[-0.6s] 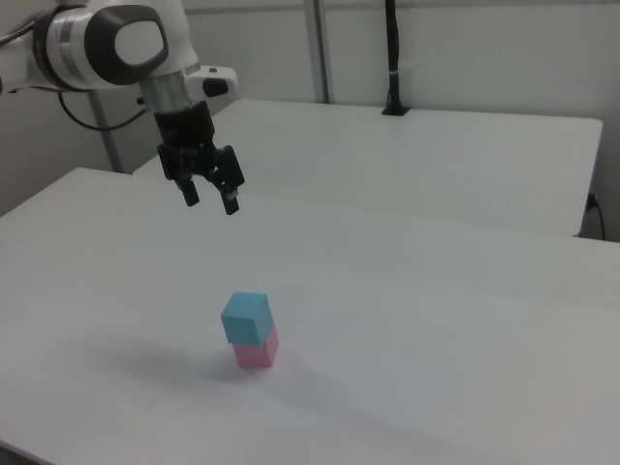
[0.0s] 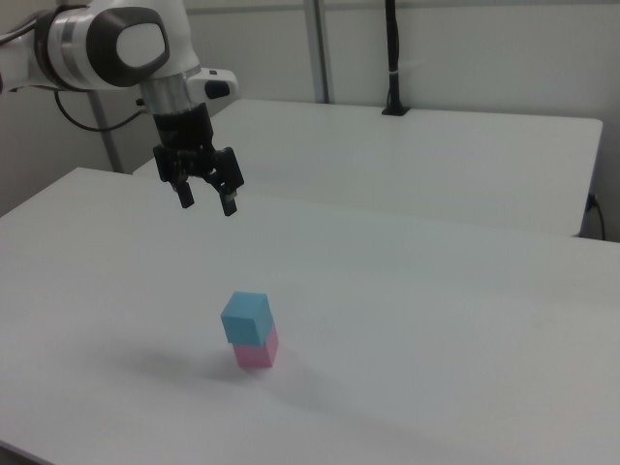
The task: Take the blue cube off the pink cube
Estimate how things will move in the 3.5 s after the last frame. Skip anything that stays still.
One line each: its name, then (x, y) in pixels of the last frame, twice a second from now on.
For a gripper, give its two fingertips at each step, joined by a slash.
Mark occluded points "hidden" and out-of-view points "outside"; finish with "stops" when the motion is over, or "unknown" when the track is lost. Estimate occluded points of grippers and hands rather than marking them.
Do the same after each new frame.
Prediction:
blue cube: (247, 318) (247, 318) (247, 318) (247, 303) (246, 288) (254, 280) (263, 272) (269, 266)
gripper: (232, 213)/(193, 207) (244, 247)/(199, 242) (262, 300)/(215, 298) (254, 316)/(221, 316) (258, 289)/(231, 289) (256, 226)/(231, 223) (275, 269)/(253, 267) (287, 250)/(248, 246)

